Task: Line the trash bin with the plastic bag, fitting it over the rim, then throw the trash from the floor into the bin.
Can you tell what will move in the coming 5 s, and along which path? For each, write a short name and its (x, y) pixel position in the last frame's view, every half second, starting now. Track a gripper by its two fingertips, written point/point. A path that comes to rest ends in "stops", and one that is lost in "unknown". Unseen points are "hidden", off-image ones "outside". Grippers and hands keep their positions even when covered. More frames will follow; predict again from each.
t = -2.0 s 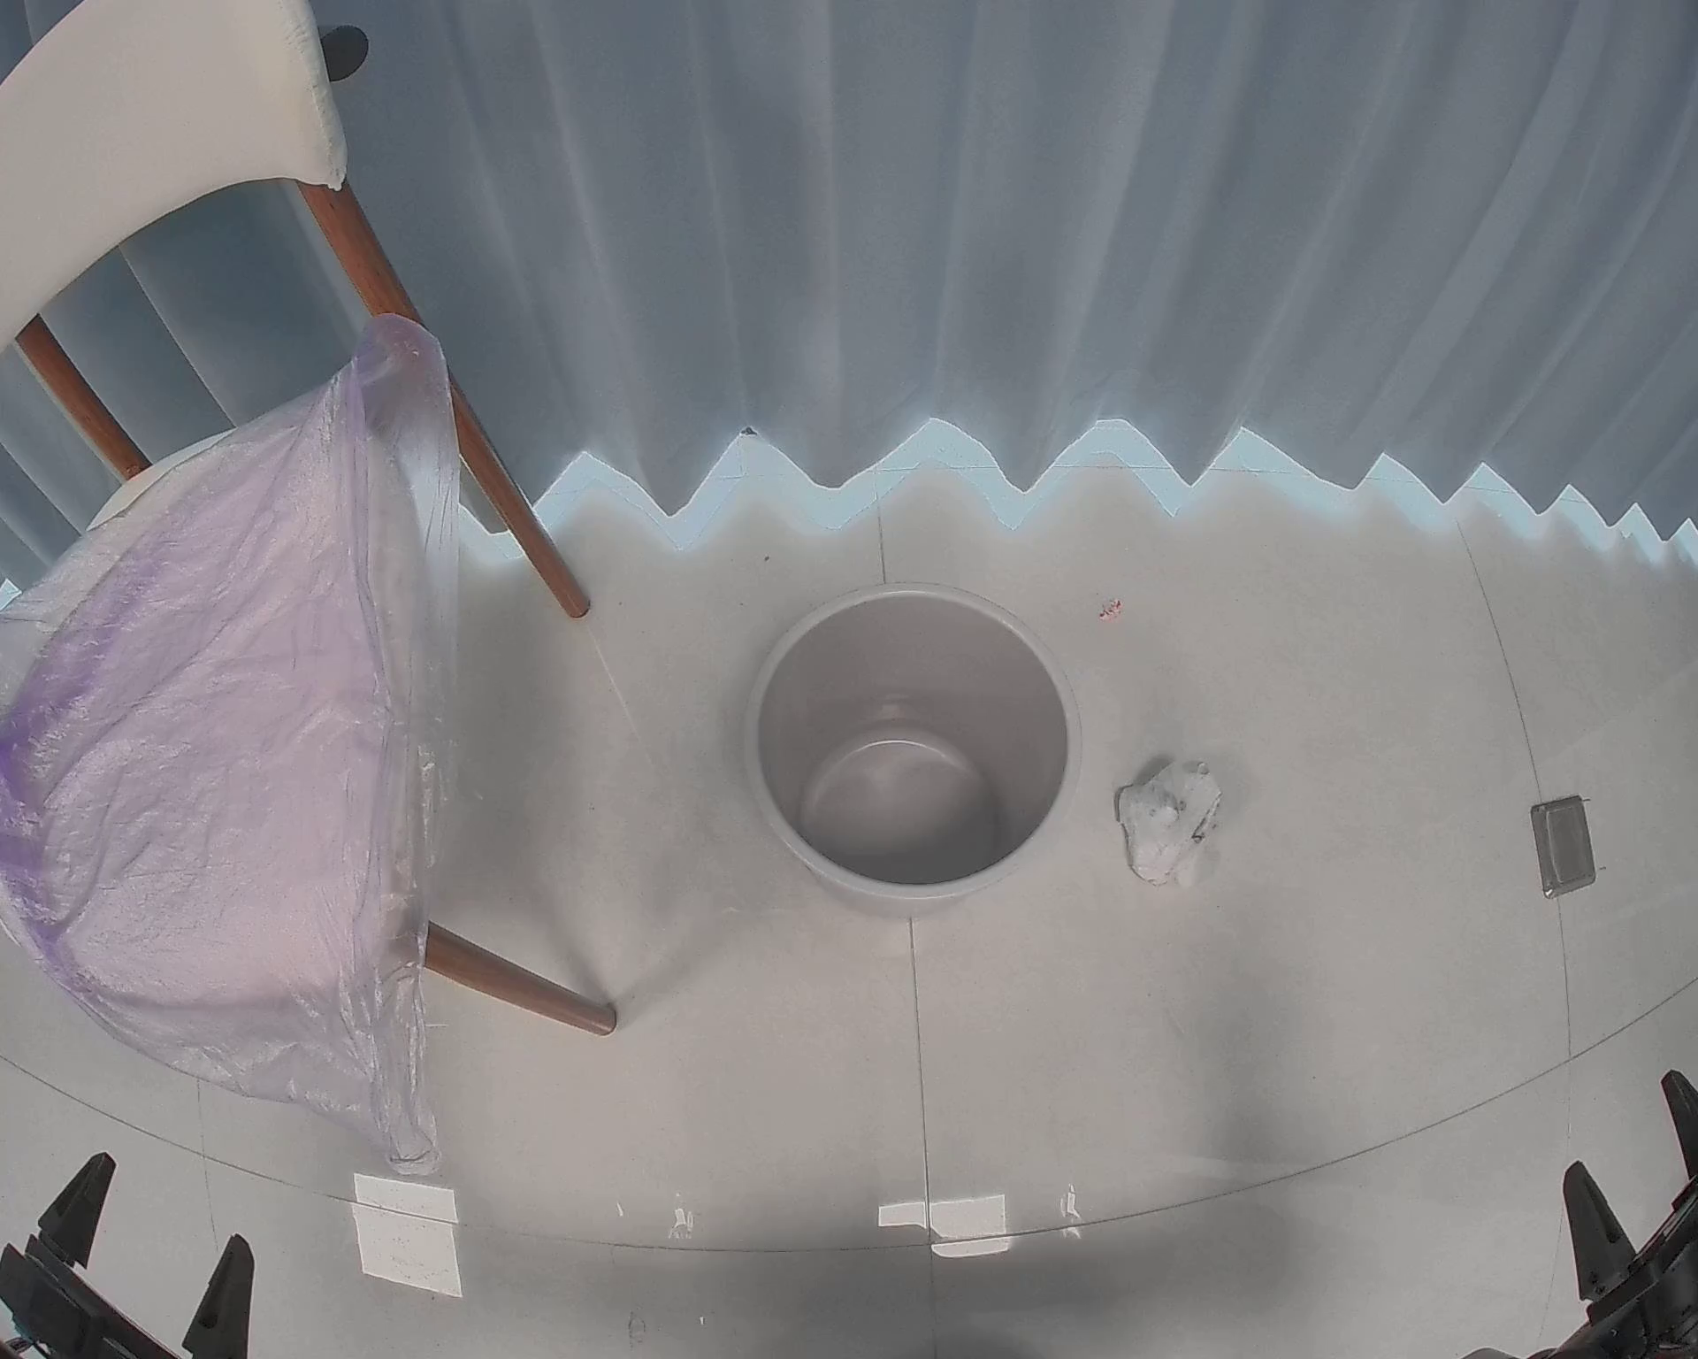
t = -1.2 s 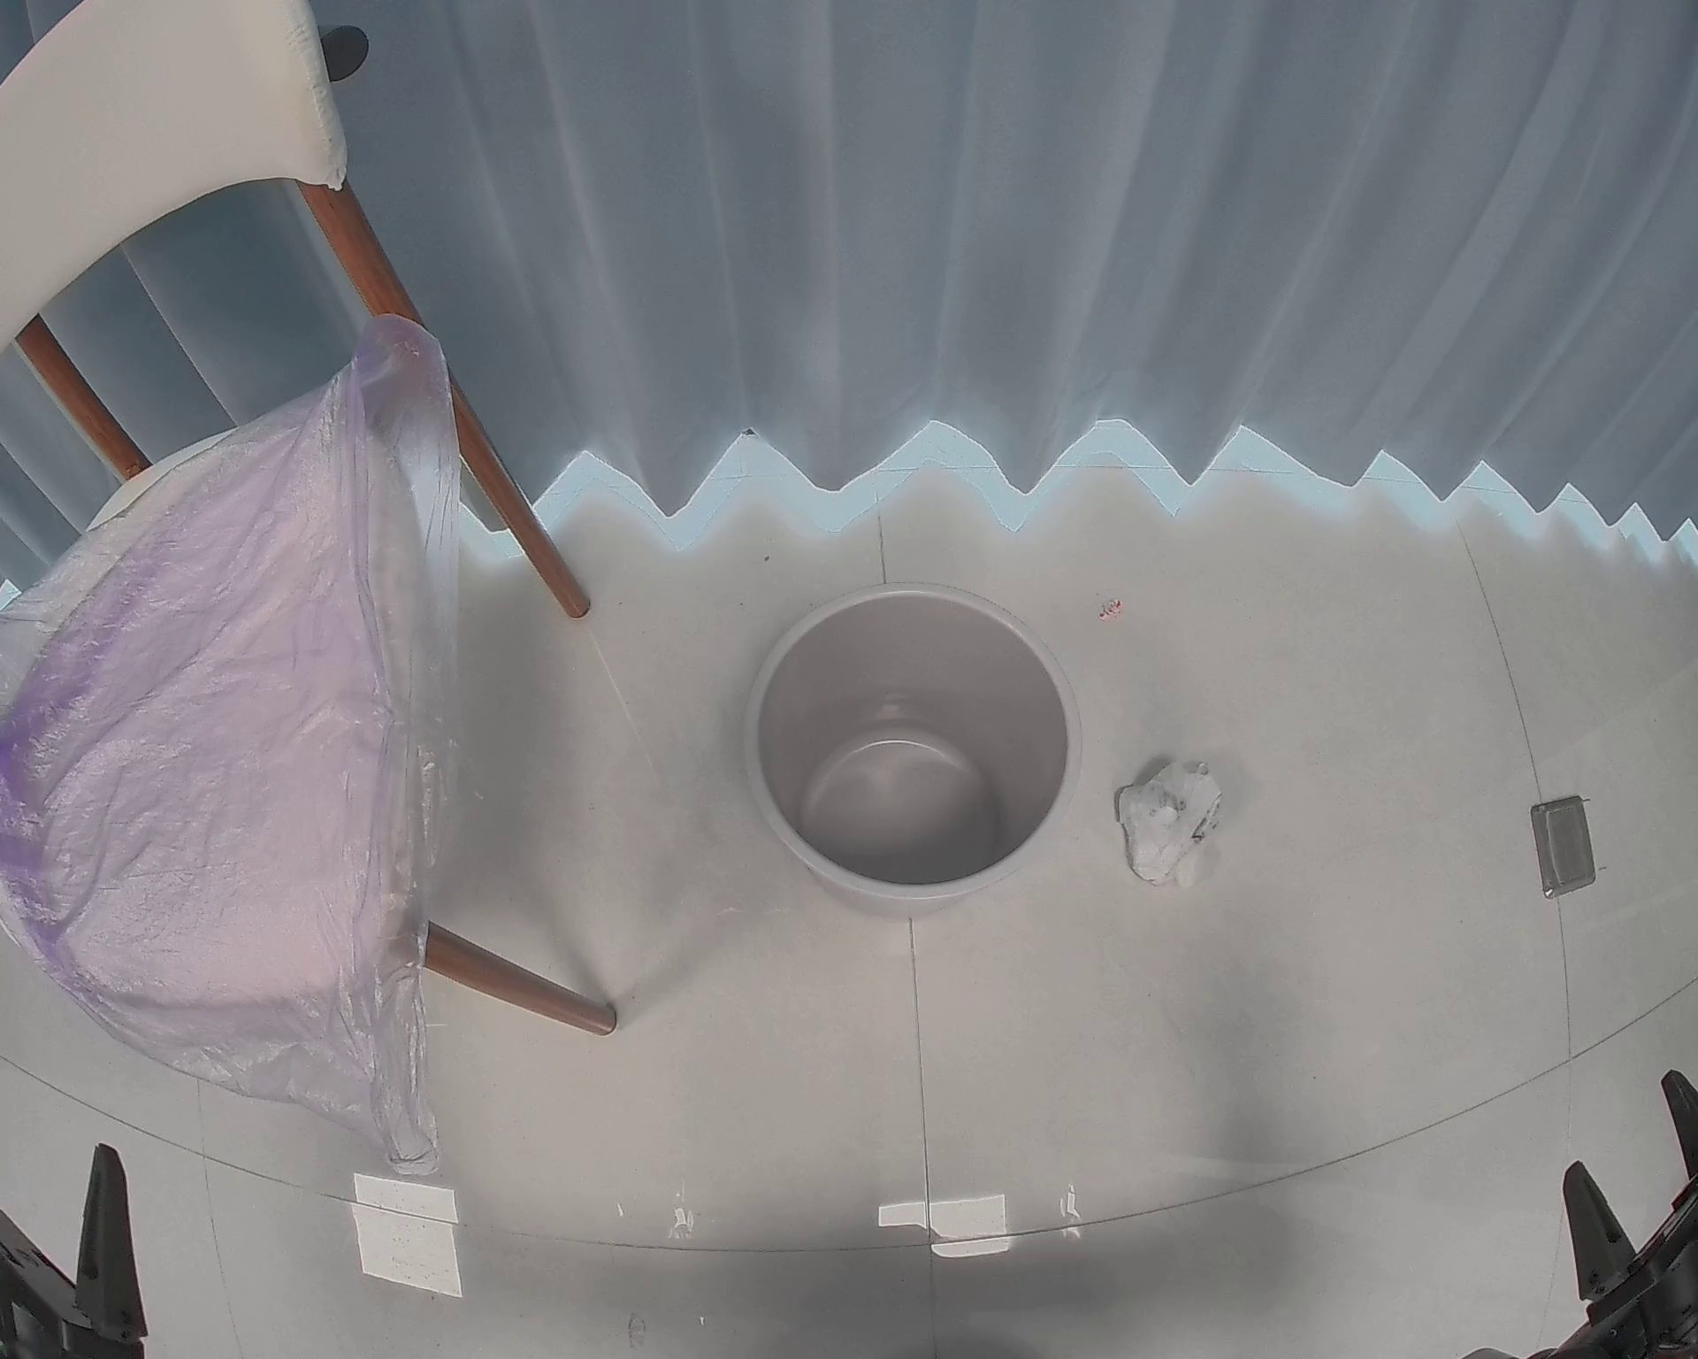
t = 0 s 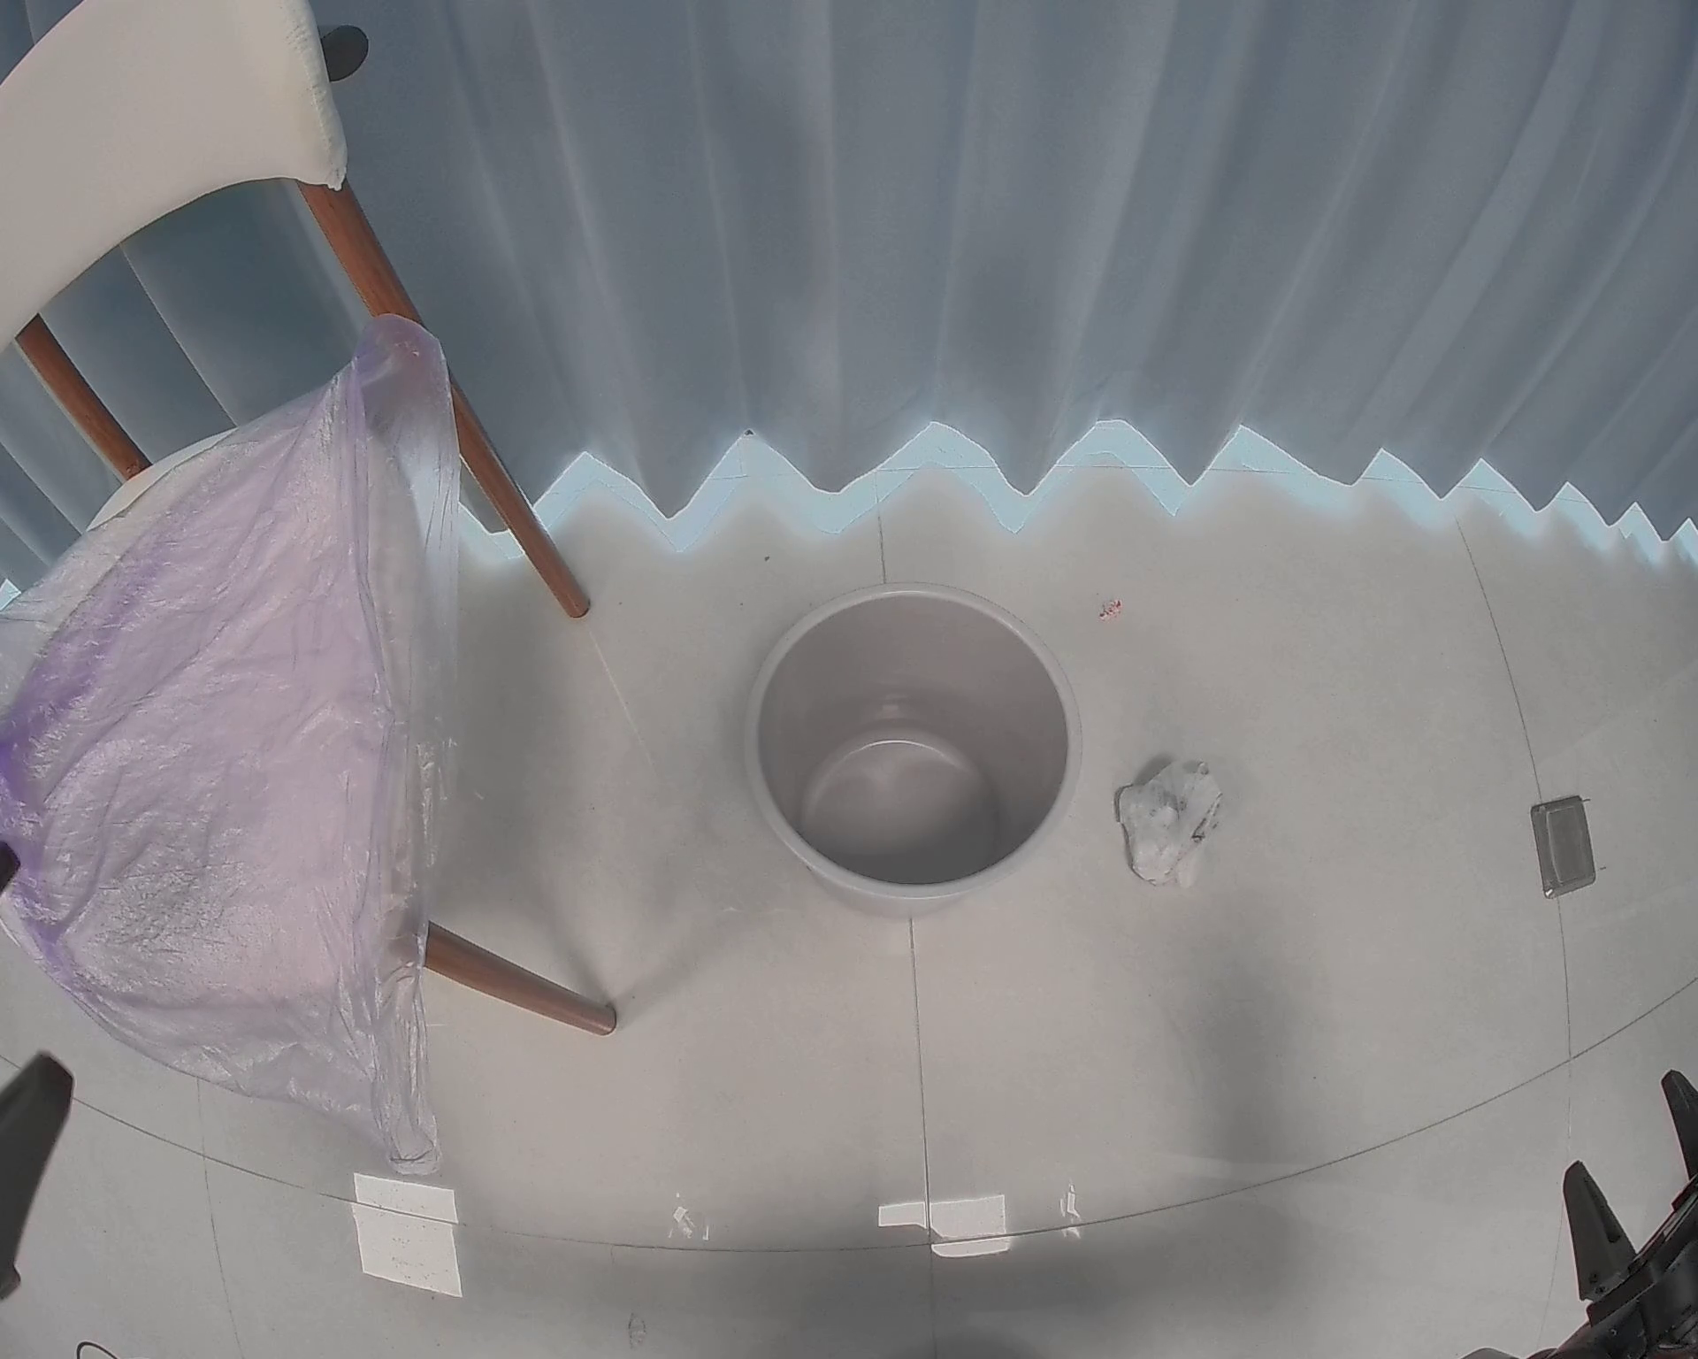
purple plastic bag: (233, 749) (233, 749) (233, 749) (233, 749) (233, 749) (234, 748) (236, 747) (237, 747) (242, 742) (262, 730) (300, 730)
robot's left gripper: (7, 849)/(50, 1063) (136, 616)/(220, 764) (296, 608)/(449, 726) (319, 571)/(472, 697) (342, 594)/(484, 712) (344, 628)/(483, 745) (344, 636)/(481, 752) (348, 658)/(439, 734) (382, 682)/(389, 688) (402, 629)/(410, 635) (452, 645)/(460, 649)

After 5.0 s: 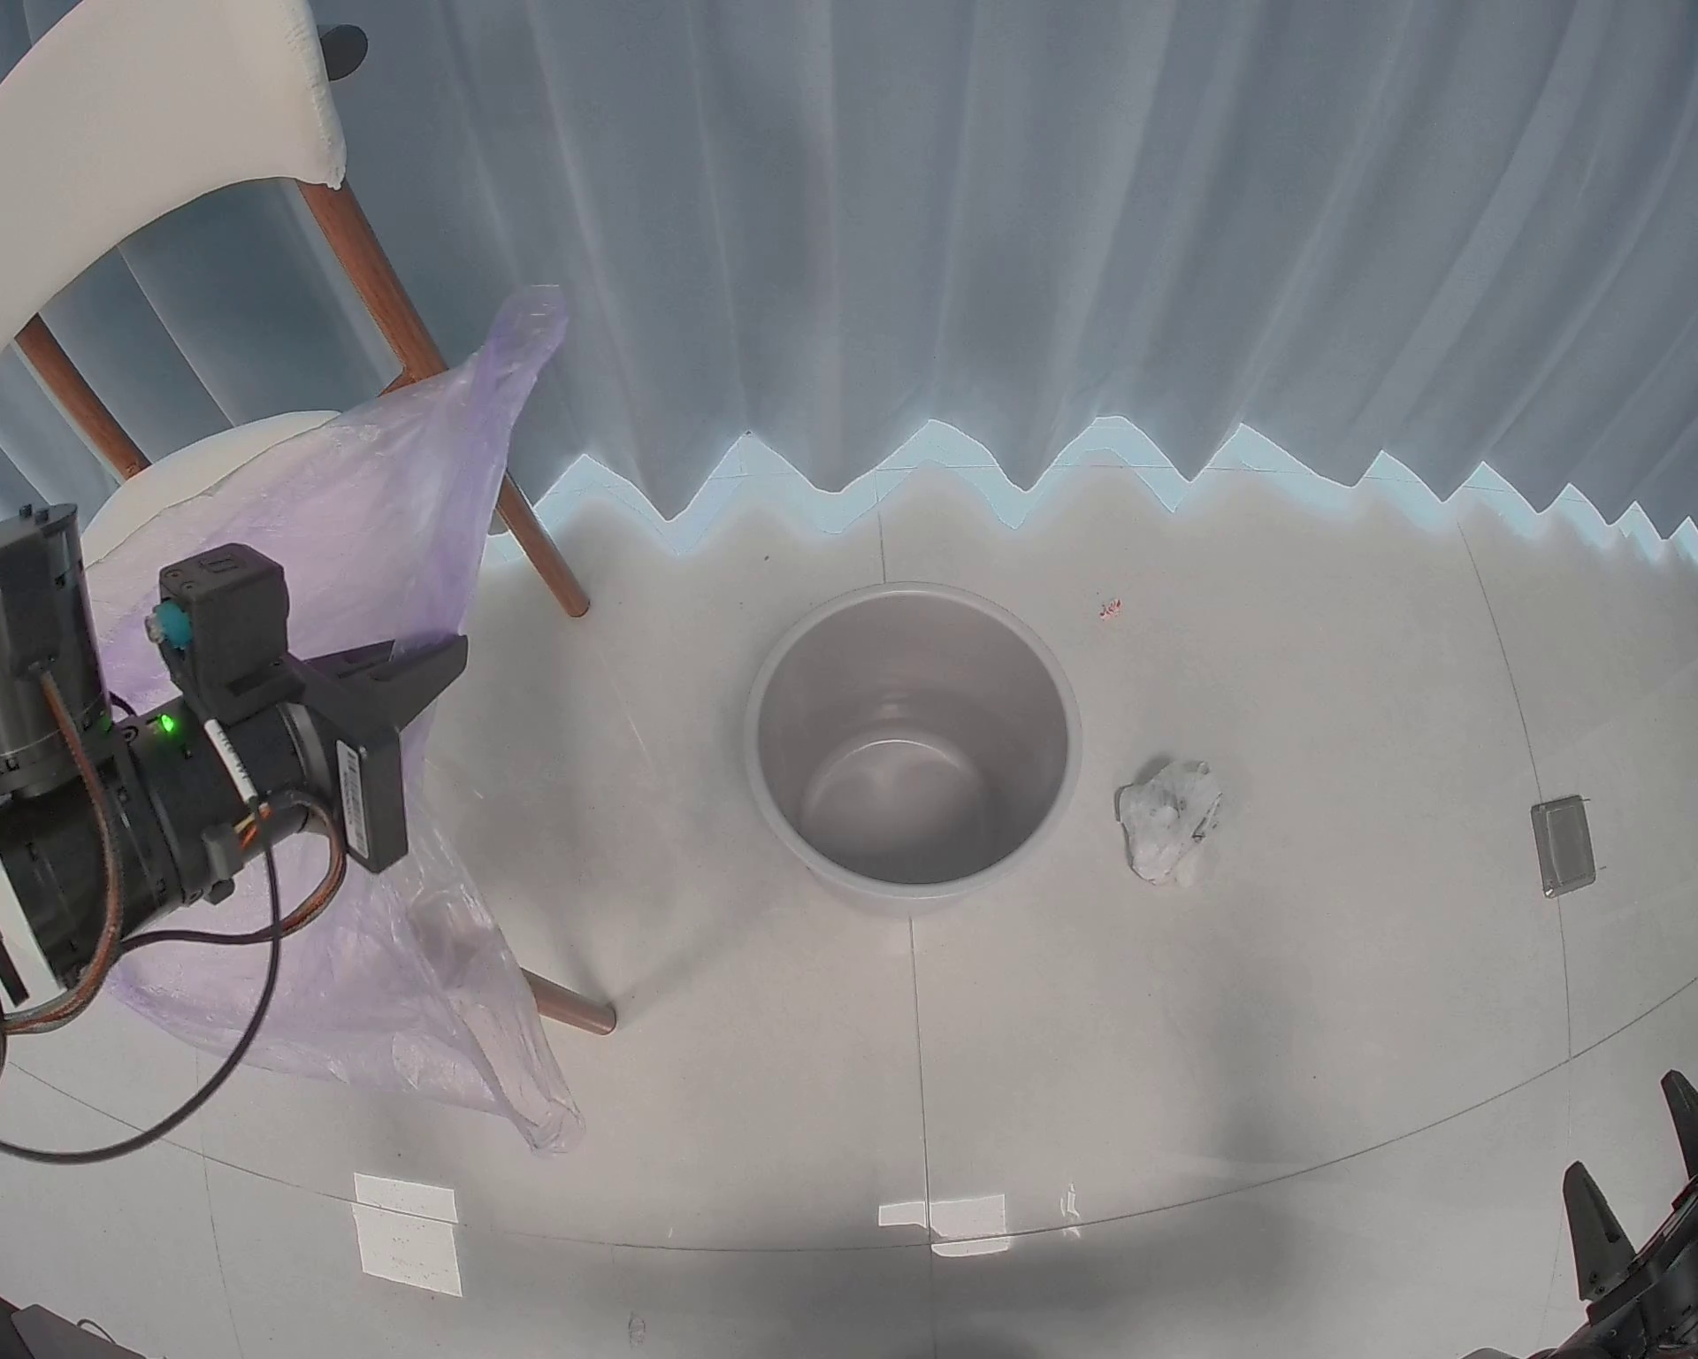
purple plastic bag: (302, 730) (359, 773) (498, 737) (678, 719) (765, 790) (919, 774) (960, 780) (980, 792) (921, 804) (821, 815) (752, 828)
white chair with wooden legs: (218, 557) (218, 557) (218, 557) (218, 557) (206, 610) (197, 646) stops
robot's left gripper: (453, 650)/(461, 654) (425, 630)/(431, 633) (577, 407)/(583, 406) (918, 394)/(926, 394) (1029, 461)/(1037, 461) (1239, 578)/(1250, 581) (1262, 579)/(1271, 582) (1134, 622)/(1142, 626) (873, 653)/(879, 656) (690, 567)/(696, 569) (745, 600)/(752, 603)

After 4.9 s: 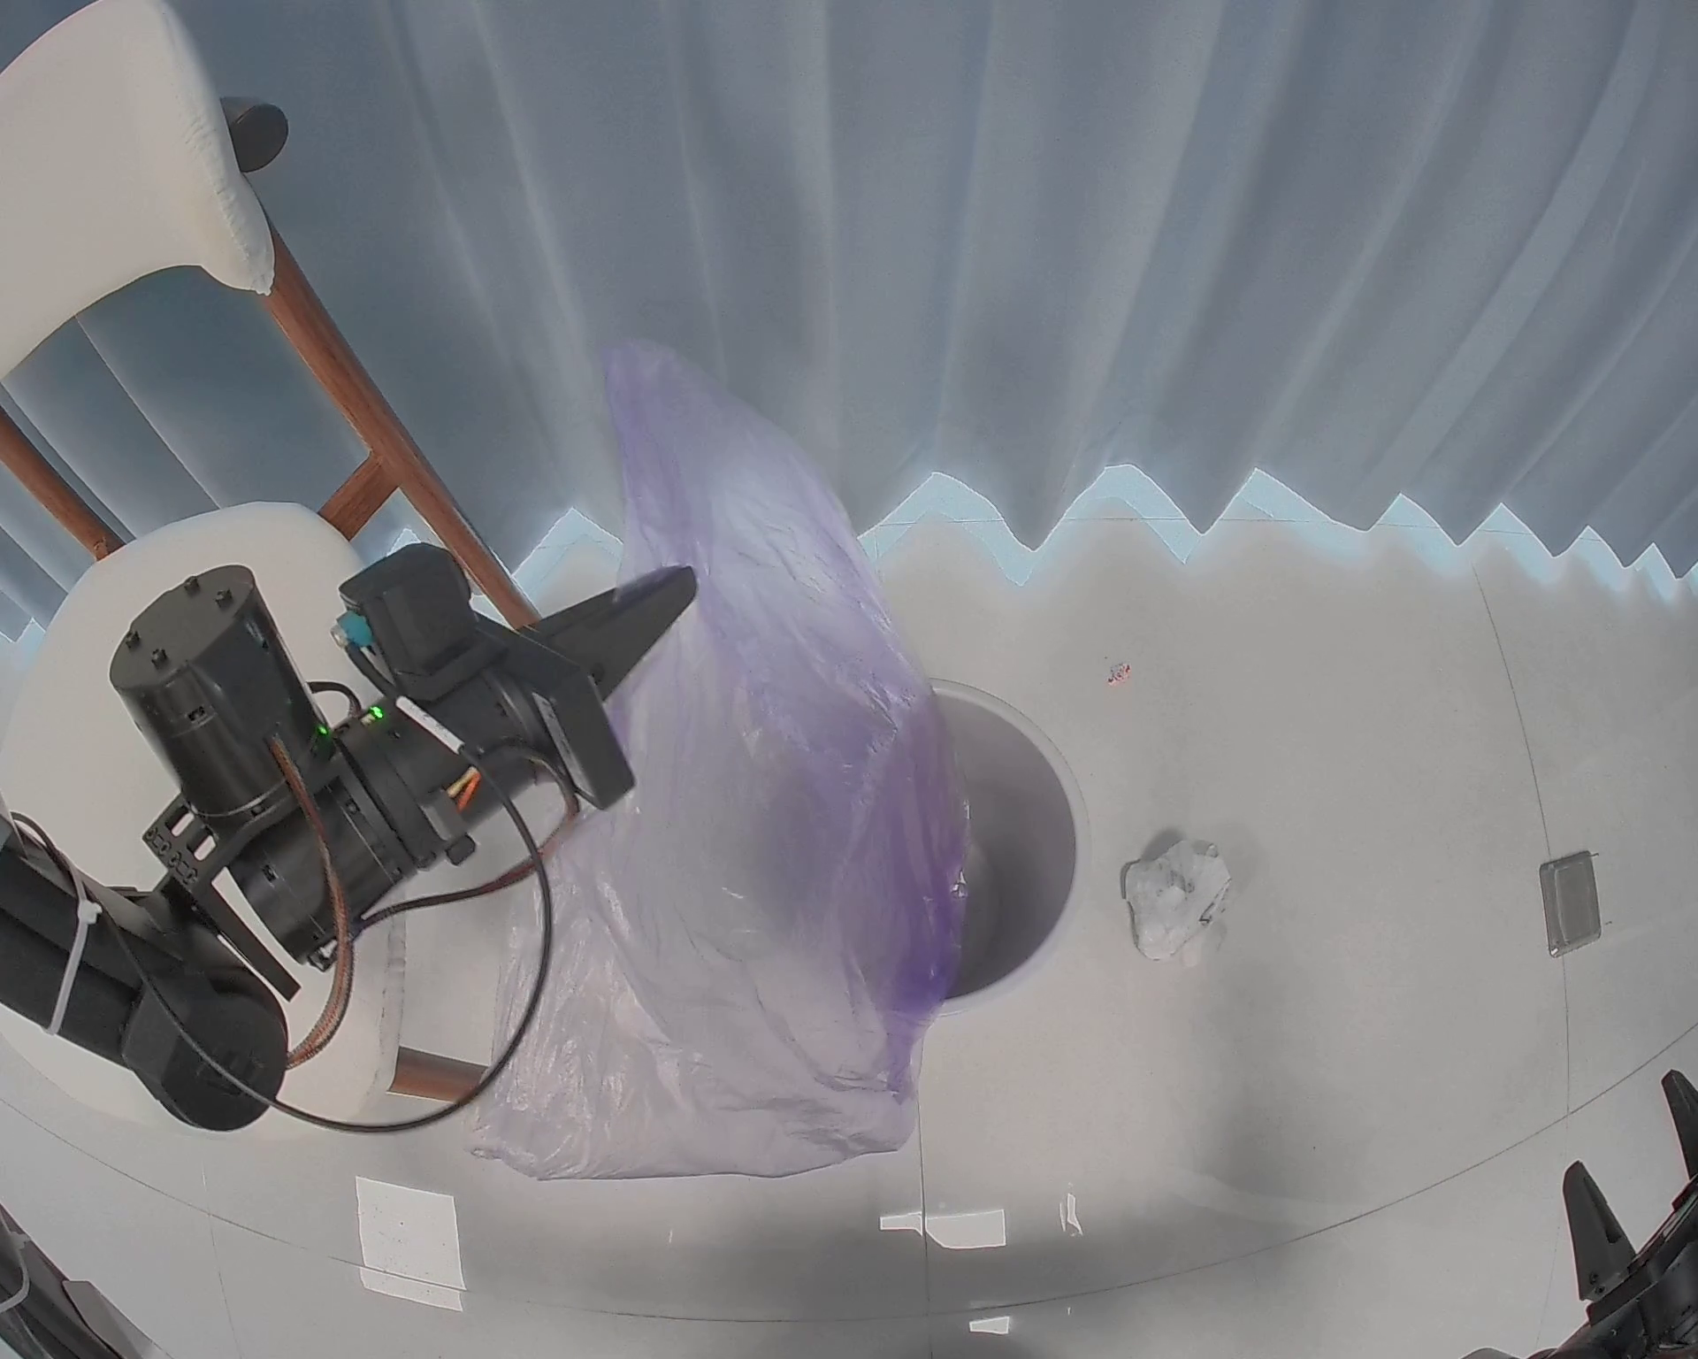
purple plastic bag: (748, 823) (761, 841) (760, 840) (759, 837) (759, 836) (759, 836) (762, 796) (780, 728) (788, 738) (788, 786) (809, 796)
robot's left gripper: (684, 584)/(691, 586) (794, 626)/(803, 629) (792, 624)/(800, 627) (780, 608)/(789, 610) (779, 609)/(788, 612) (783, 612)/(791, 614) (789, 617)/(797, 619) (791, 624)/(799, 627) (784, 676)/(792, 679) (794, 747)/(802, 750) (815, 873)/(822, 878)
robot's right gripper: (1570, 1177)/(1660, 1088) (1654, 1109)/outside (1575, 1033)/(1593, 989) (1278, 1197)/(1319, 1128) (1041, 1265)/(1109, 1179) (910, 1219)/(915, 1215) (807, 1007)/(812, 1006) (836, 781)/(840, 782) (842, 913)/(847, 914) (903, 1056)/(908, 1055) (1081, 970)/(1084, 970)

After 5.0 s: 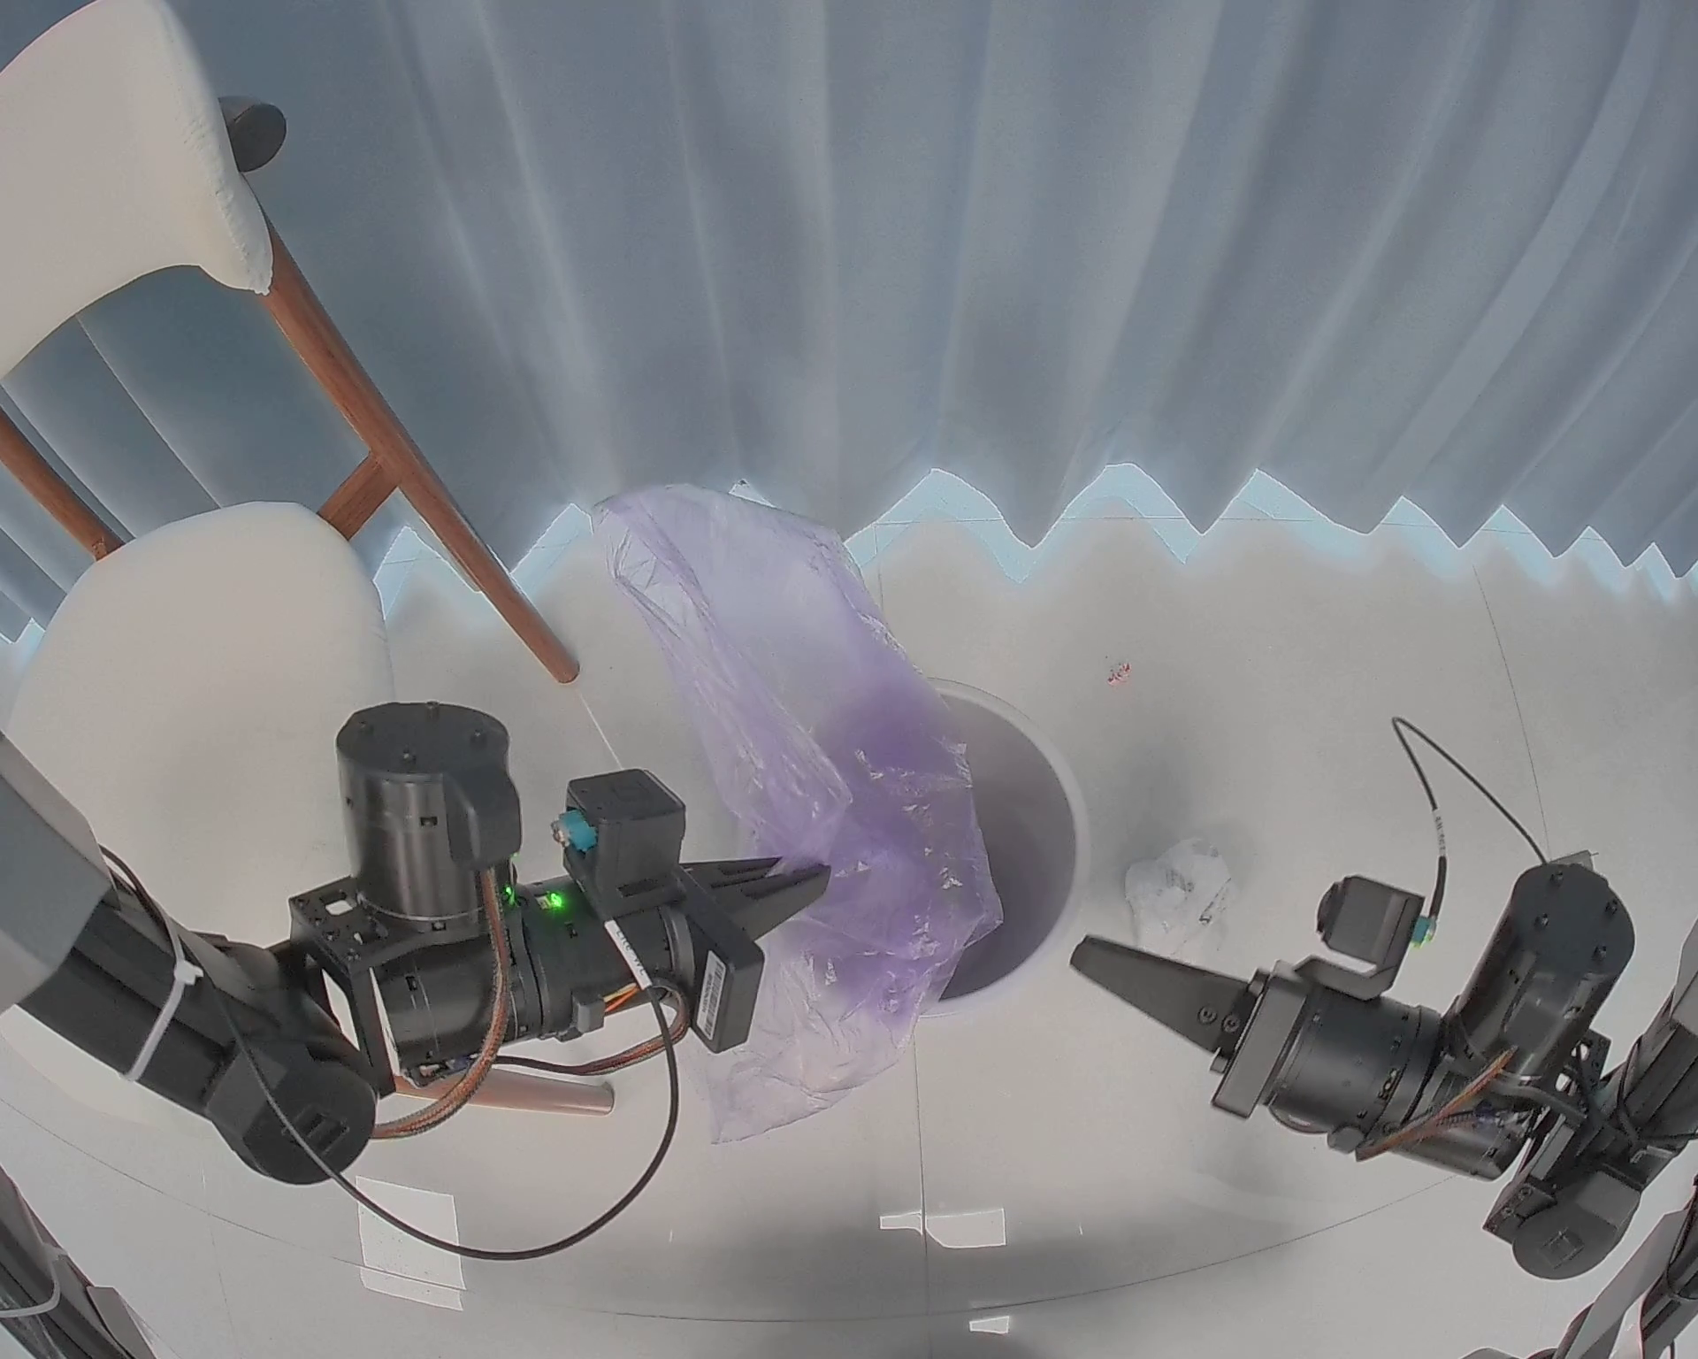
purple plastic bag: (809, 796) (801, 796) (778, 801) (798, 812) (909, 846) (1058, 904) (1077, 888) (958, 851) (913, 809) (911, 783) (931, 783)
robot's left gripper: (815, 873)/(822, 878) (782, 893)/(784, 902) (770, 969)/(771, 980) (881, 917)/(882, 929) (1028, 1106)/(1026, 1117) (1055, 1186)/(1052, 1197) (995, 1091)/(994, 1102) (906, 947)/(908, 957) (892, 883)/(897, 891) (940, 840)/(946, 845) (969, 887)/(976, 893)
robot's right gripper: (1081, 970)/(1084, 970) (1116, 765)/(1119, 767) (1029, 685)/(1033, 685) (1162, 688)/(1166, 688) (1210, 670)/(1214, 670) (1143, 673)/(1147, 671) (1055, 794)/(1058, 790) (907, 827)/(910, 822) (1080, 632)/(1083, 632) (1157, 641)/(1159, 643) (1073, 690)/(1136, 701)

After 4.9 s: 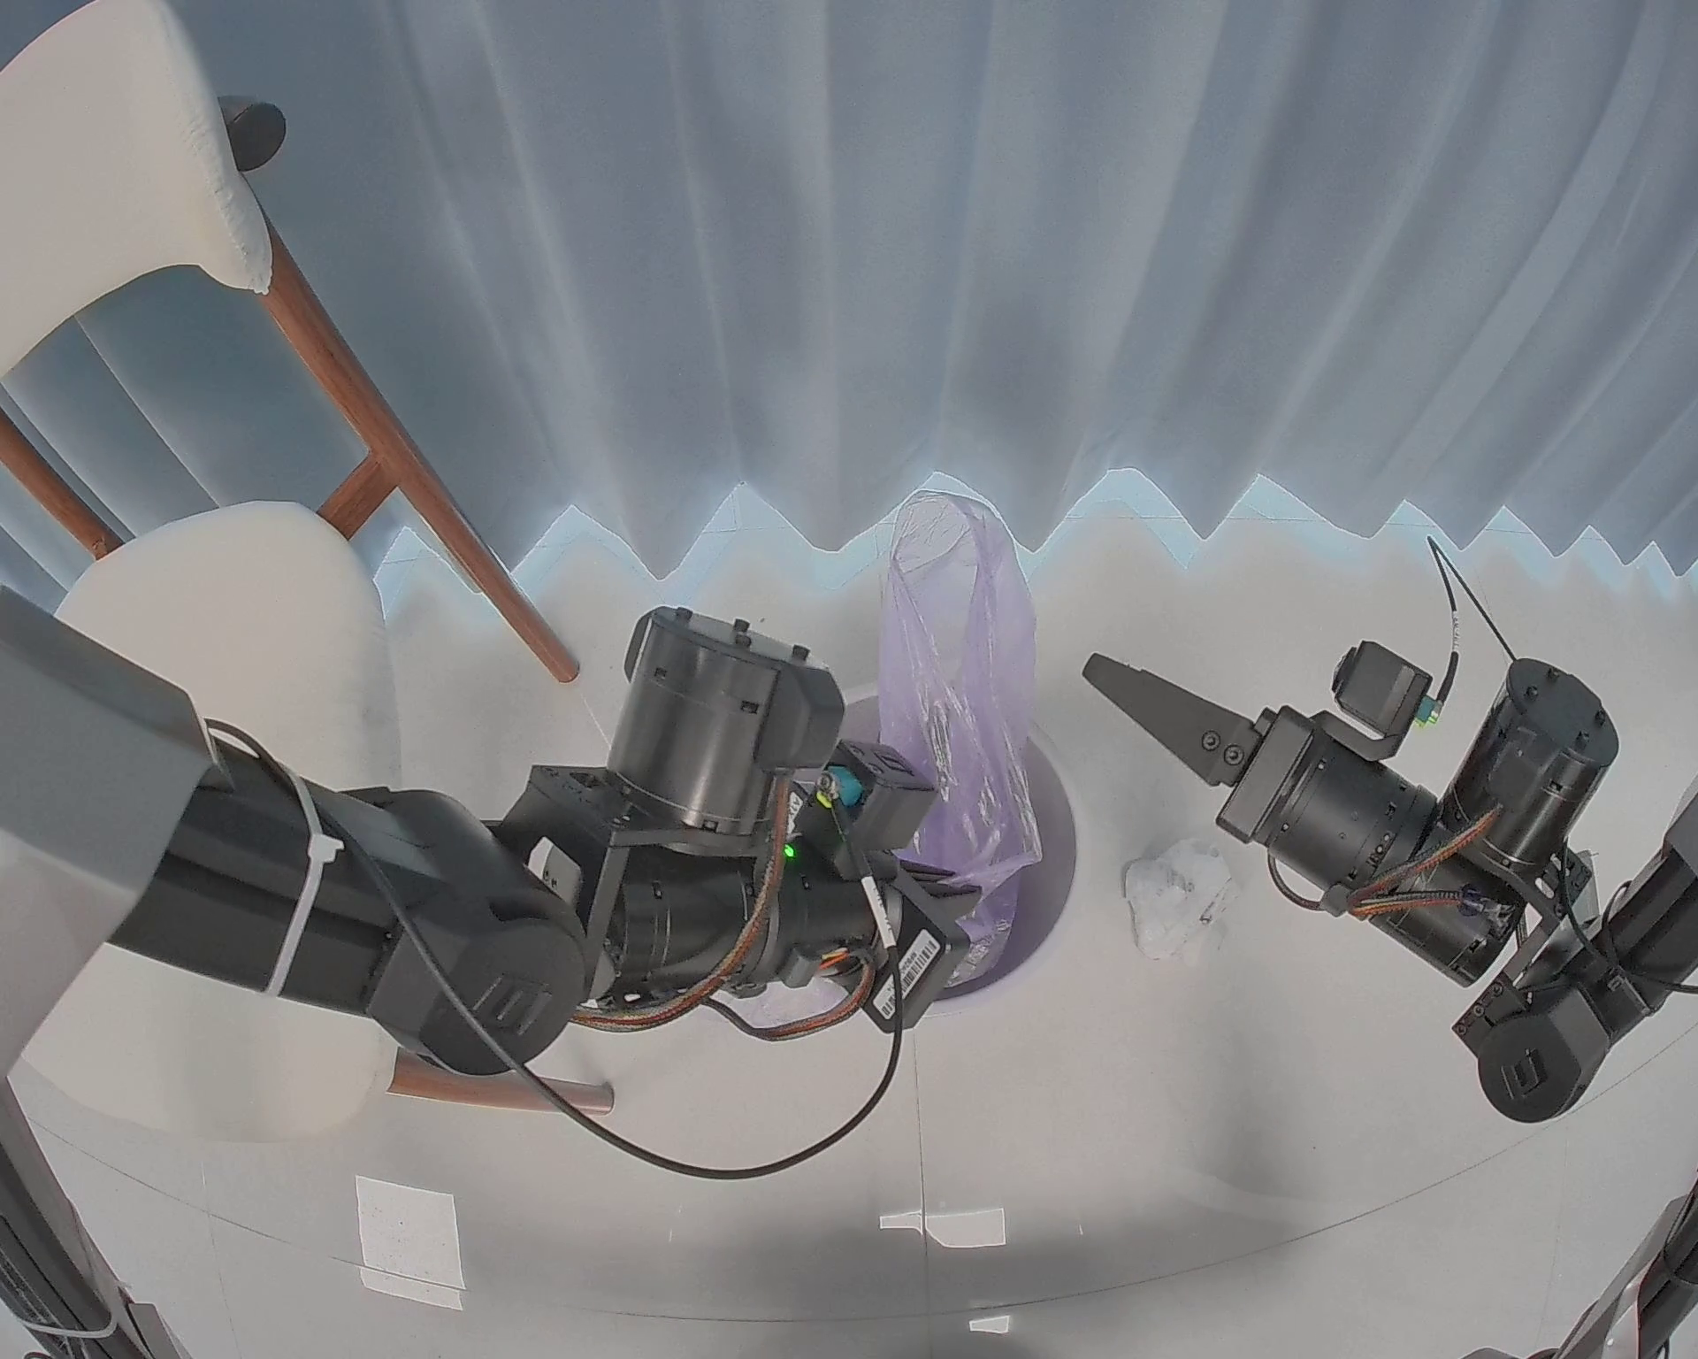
purple plastic bag: (929, 783) (942, 783) (955, 775) (976, 770) (991, 779) (1005, 789) (1015, 797) (1024, 805) (1029, 810) (1022, 828) (1022, 823)
robot's left gripper: (965, 889)/(971, 895) (985, 895)/(991, 901) (998, 897)/(1004, 904) (1023, 899)/(1029, 906) (1023, 889)/(1030, 895) (991, 869)/(1048, 923) (796, 773)/(968, 848) (670, 779)/(815, 851) (789, 788)/(908, 897) (808, 868)/(915, 989) (841, 803)/(955, 918)
robot's right gripper: (1091, 683)/(1136, 700) (1022, 750)/(1114, 730) (1000, 763)/(1099, 748) (1032, 723)/(1129, 719) (1058, 742)/(1078, 741) (1059, 744)/(1064, 744) (1121, 744)/(1126, 743) (1142, 777)/(1146, 775) (1141, 775)/(1145, 773) (1123, 794)/(1127, 791) (1114, 809)/(1118, 806)

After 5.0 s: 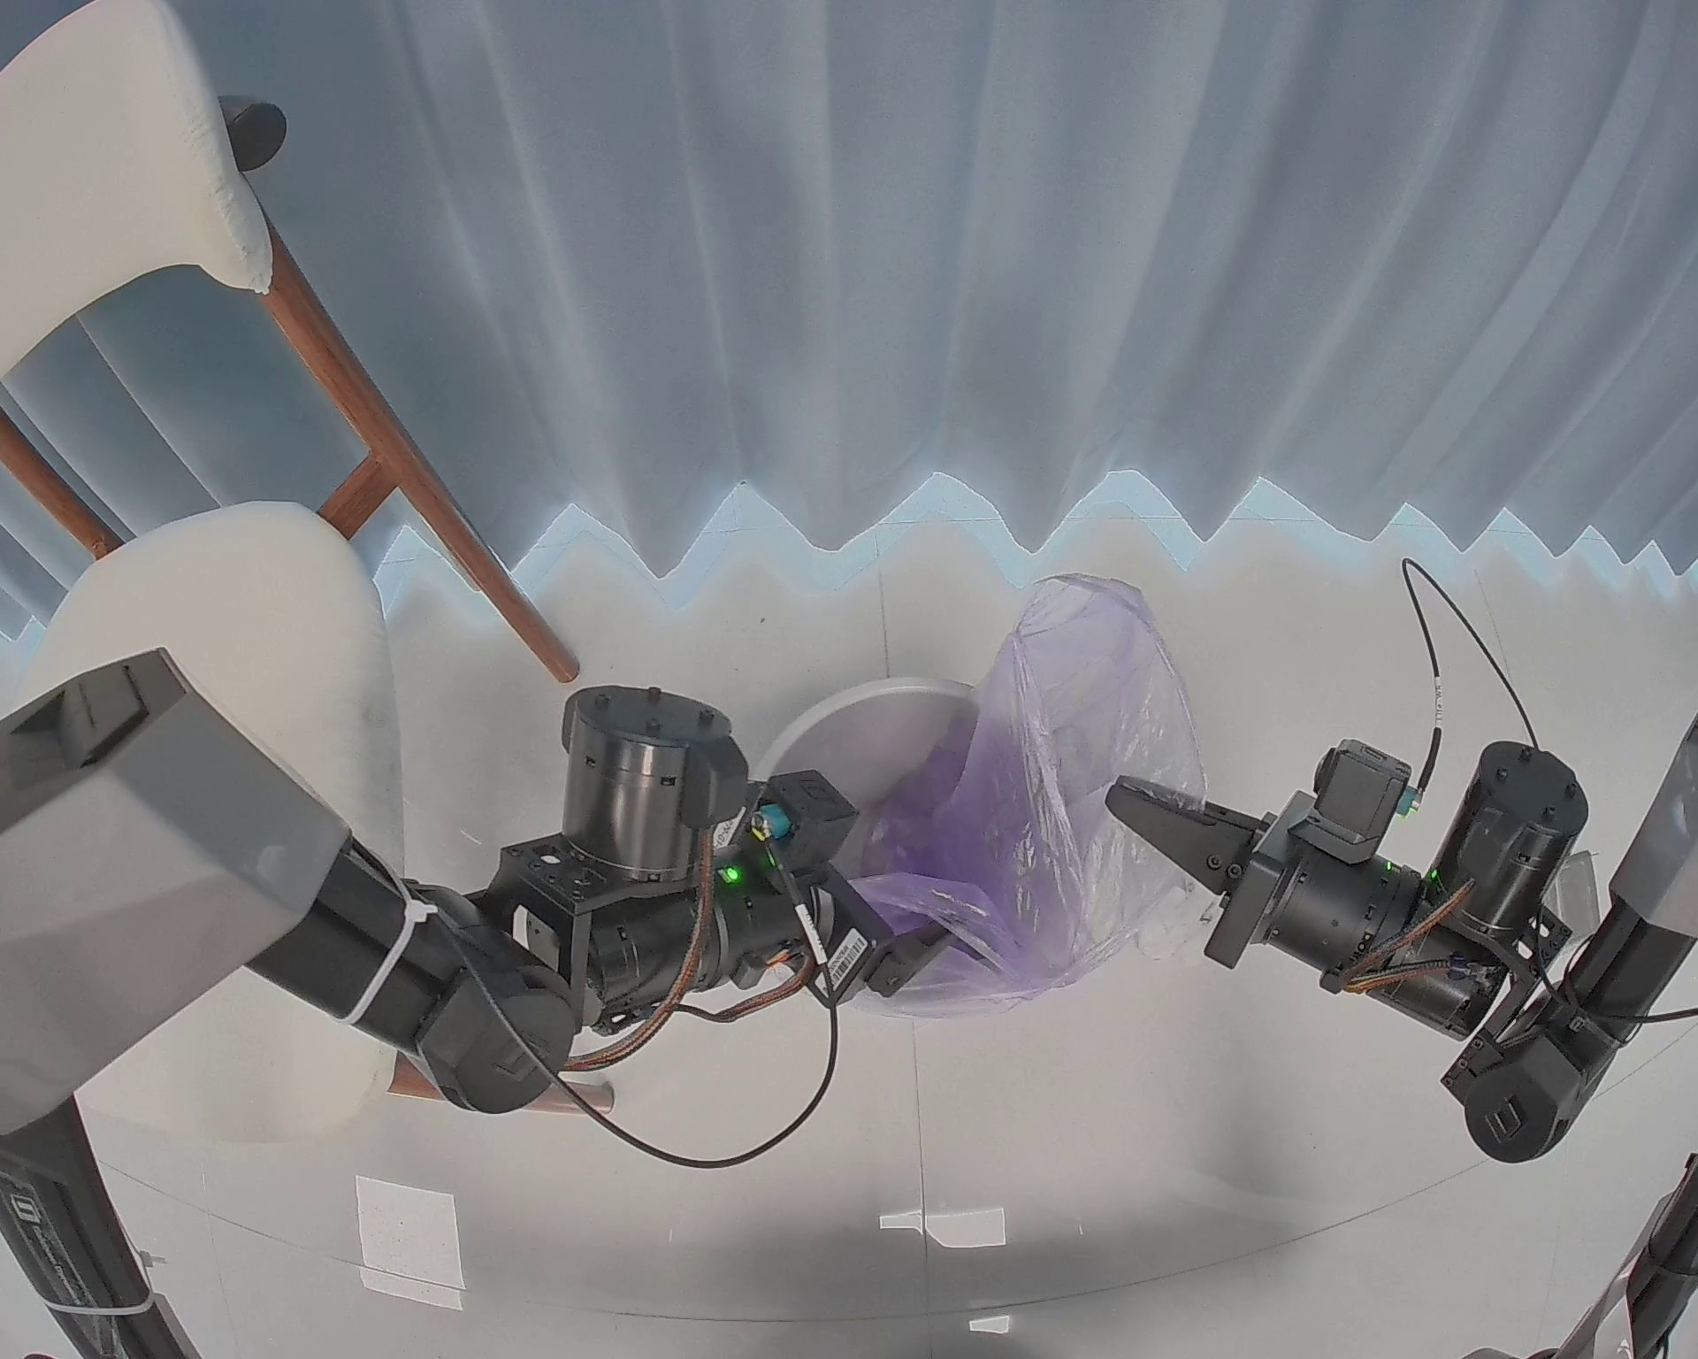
purple plastic bag: (1022, 823) (1022, 811) (1000, 790) (950, 751) (925, 743) (934, 796) (943, 809) (946, 760) (949, 711) (943, 711) (935, 723)
robot's left gripper: (841, 803)/(955, 918) (896, 864)/(903, 870) (878, 776)/(885, 776) (738, 667)/(744, 663) (688, 660)/(693, 655) (738, 758)/(743, 755) (736, 777)/(742, 774) (740, 711)/(745, 708) (737, 630)/(740, 625) (718, 616)/(721, 611) (688, 663)/(691, 659)
robot's right gripper: (1114, 809)/(1118, 806) (1117, 801)/(1122, 798) (1140, 764)/(1143, 762) (1136, 714)/(1139, 715) (1138, 716)/(1140, 719) (1116, 776)/(1119, 779) (1137, 765)/(1140, 767) (1158, 714)/(1160, 716) (1183, 652)/(1186, 655) (1170, 644)/(1172, 648) (1154, 684)/(1157, 688)

